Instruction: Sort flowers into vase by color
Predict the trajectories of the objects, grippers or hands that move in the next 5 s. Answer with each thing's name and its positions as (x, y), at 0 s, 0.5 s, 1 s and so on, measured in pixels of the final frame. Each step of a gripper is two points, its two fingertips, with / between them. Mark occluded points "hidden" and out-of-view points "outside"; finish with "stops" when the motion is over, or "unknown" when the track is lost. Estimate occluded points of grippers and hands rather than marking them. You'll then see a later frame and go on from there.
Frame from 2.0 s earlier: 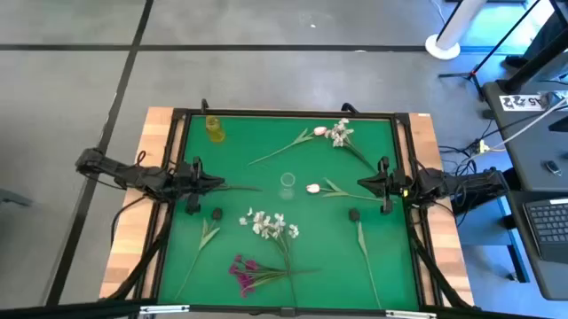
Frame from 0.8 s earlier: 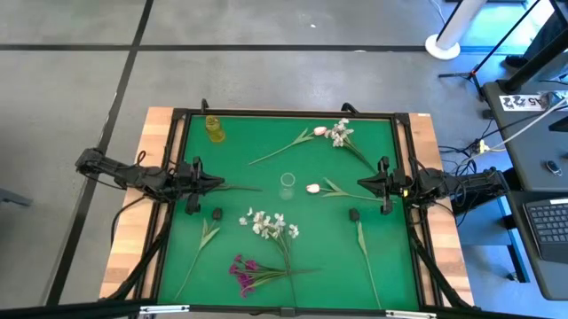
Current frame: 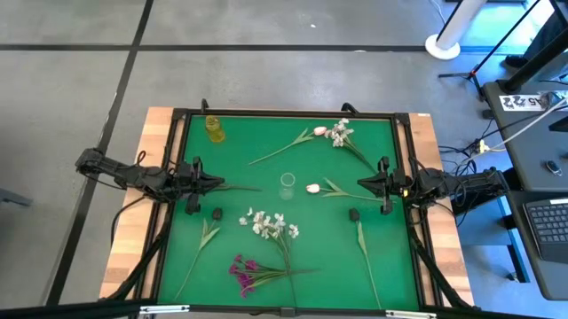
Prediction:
robot's right gripper: (357, 183)/(357, 182) (357, 183)/(357, 182) (357, 183)/(357, 182) (357, 183)/(357, 182) (357, 183)/(357, 182) (357, 183)/(357, 182) (357, 183)/(357, 182) (357, 183)/(357, 182) (366, 177)/(366, 176) (351, 192)/(351, 191) (335, 223)/(335, 222)

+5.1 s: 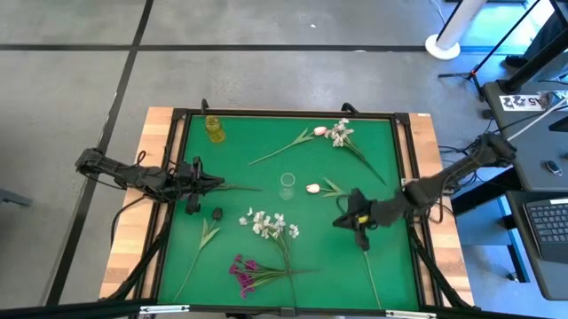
robot's right gripper: (332, 225)/(332, 224) (310, 246)/(311, 239) (290, 249)/(296, 233) (286, 253)/(292, 236) (286, 251)/(293, 235) (284, 253)/(291, 237) (283, 263)/(289, 247) (279, 259)/(285, 244) (280, 254)/(287, 239) (282, 249)/(284, 244) (282, 241)/(282, 241)

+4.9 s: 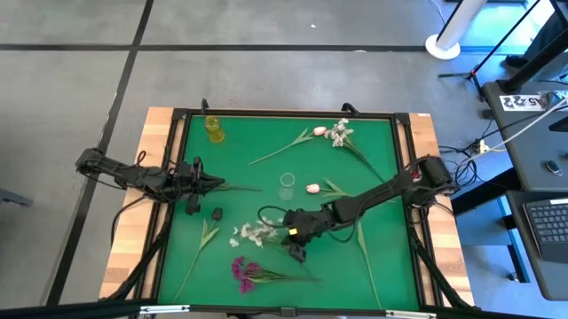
white flower bunch: (271, 241) (279, 227) (288, 227) (291, 229) (295, 230) (297, 231) (297, 229) (296, 231) (287, 241) (270, 236) (266, 209)
robot's right gripper: (282, 244)/(282, 243) (285, 226)/(285, 226) (296, 237)/(296, 237) (307, 244)/(308, 237) (323, 247)/(328, 232) (318, 248)/(324, 235) (316, 248)/(322, 235) (316, 246)/(322, 235) (316, 246)/(316, 245) (292, 236)/(293, 235) (277, 211)/(277, 211)

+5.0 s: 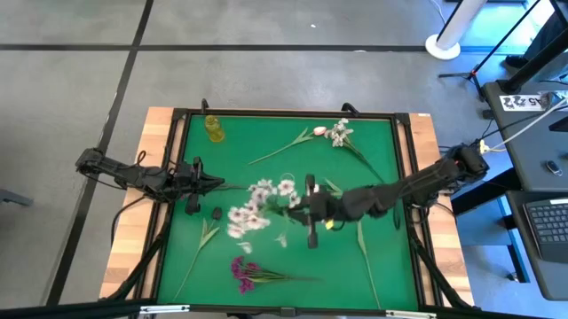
white flower bunch: (266, 209) (304, 163) (288, 166) (273, 168) (261, 170) (263, 167) (265, 164) stops
robot's right gripper: (277, 211)/(277, 211) (287, 162)/(287, 162) (276, 157)/(276, 157) (274, 163)/(274, 161) (277, 169)/(278, 160) (298, 168)/(300, 157) (323, 175)/(324, 164) (337, 165)/(343, 156) (349, 152)/(357, 146) (349, 153)/(358, 145) (350, 157)/(361, 148)

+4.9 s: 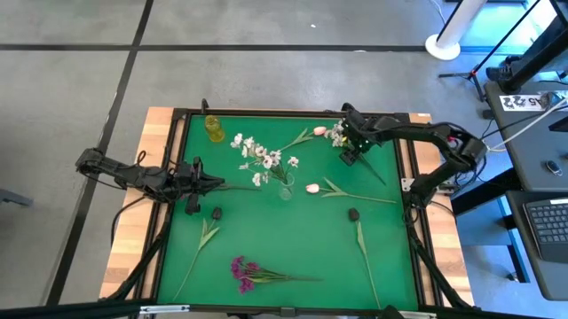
white flower bunch: (349, 144) (349, 144) (347, 142) (340, 120) (334, 137) (321, 149) (310, 152) (307, 152) (299, 155) (296, 160) (304, 164)
robot's right gripper: (350, 156)/(360, 146) (353, 156)/(359, 151) (351, 152)/(351, 152) (337, 128)/(337, 128) (321, 150)/(321, 150) (302, 158)/(302, 158) (295, 162)/(295, 161) (296, 160)/(296, 159) (291, 160)/(291, 160) (290, 166)/(292, 155) (297, 173)/(300, 154)

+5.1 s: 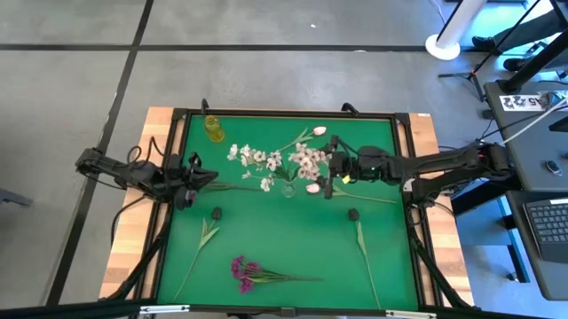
white flower bunch: (305, 165) (301, 172) (299, 175) stops
robot's left gripper: (217, 174)/(217, 175) (216, 168)/(215, 175) (220, 168)/(220, 175) (223, 170)/(225, 177) (226, 186)/(228, 193) (205, 185)/(211, 194) (201, 182)/(207, 191) (207, 176)/(212, 187) (209, 177)/(212, 188) (202, 180)/(205, 191) (209, 182)/(213, 192)
robot's right gripper: (300, 173)/(303, 154) (299, 180)/(302, 158) (311, 182)/(315, 158) (332, 182)/(337, 159) (343, 187)/(349, 165) (339, 188)/(345, 166) (337, 188)/(343, 166) (335, 188)/(341, 166) stops

